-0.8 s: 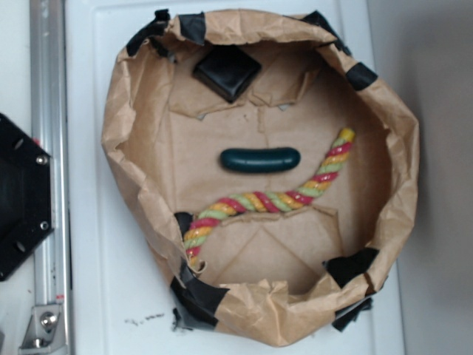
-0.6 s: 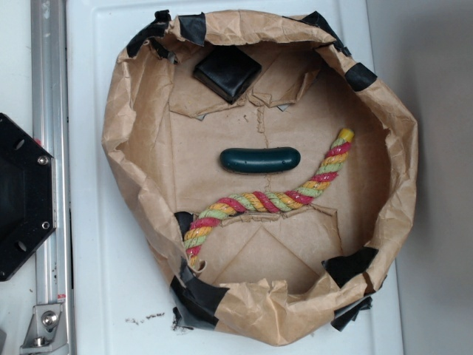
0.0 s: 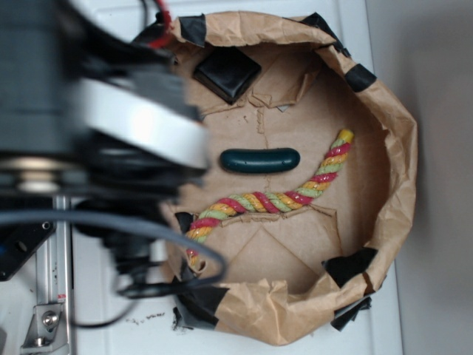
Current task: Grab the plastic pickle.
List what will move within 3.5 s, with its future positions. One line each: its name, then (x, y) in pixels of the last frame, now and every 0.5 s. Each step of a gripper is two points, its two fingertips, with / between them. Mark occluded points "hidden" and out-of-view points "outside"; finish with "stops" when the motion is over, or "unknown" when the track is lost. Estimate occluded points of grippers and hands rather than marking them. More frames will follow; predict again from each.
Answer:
dark green plastic pickle: (260, 160) hidden hidden hidden hidden hidden hidden (232, 185)
multicolored twisted rope: (268, 201) (268, 201) (268, 201) (265, 196) (263, 192) stops
black robot gripper: (124, 142)/(118, 213) (251, 128)/(246, 193) (262, 135)/(257, 188) (258, 131)/(256, 168) (254, 113)/(255, 141) (250, 90)/(253, 117) (248, 124)/(252, 153) (247, 157)/(251, 189)

